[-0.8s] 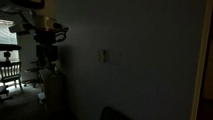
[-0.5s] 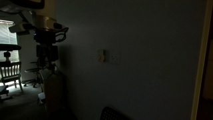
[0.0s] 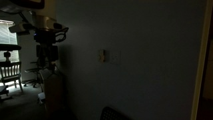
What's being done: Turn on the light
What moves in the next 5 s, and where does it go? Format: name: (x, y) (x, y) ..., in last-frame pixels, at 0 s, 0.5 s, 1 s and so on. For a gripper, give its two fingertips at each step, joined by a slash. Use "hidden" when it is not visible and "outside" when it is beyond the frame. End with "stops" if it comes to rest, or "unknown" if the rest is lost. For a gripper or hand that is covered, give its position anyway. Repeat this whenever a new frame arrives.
gripper: (53, 69)/(44, 66) (57, 66)/(47, 64) (73, 64)/(60, 65) (78, 62)/(64, 64) (94, 63)/(81, 67) (101, 61)/(90, 68) (104, 58)/(95, 65) (105, 57)/(97, 64) (107, 63)/(99, 70) (107, 64)/(99, 71) (108, 63)/(101, 70)

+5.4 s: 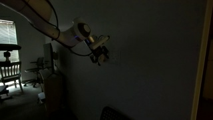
gripper: (108, 59)/(100, 65) (107, 60)/(100, 66) (110, 61)/(104, 67) (110, 61)/(104, 67) (111, 64)/(104, 70) (110, 63)/(103, 70) (108, 61)/(103, 68) (110, 60)/(105, 67) (111, 60)/(106, 67) (110, 59)/(106, 67) (110, 51)/(106, 59)

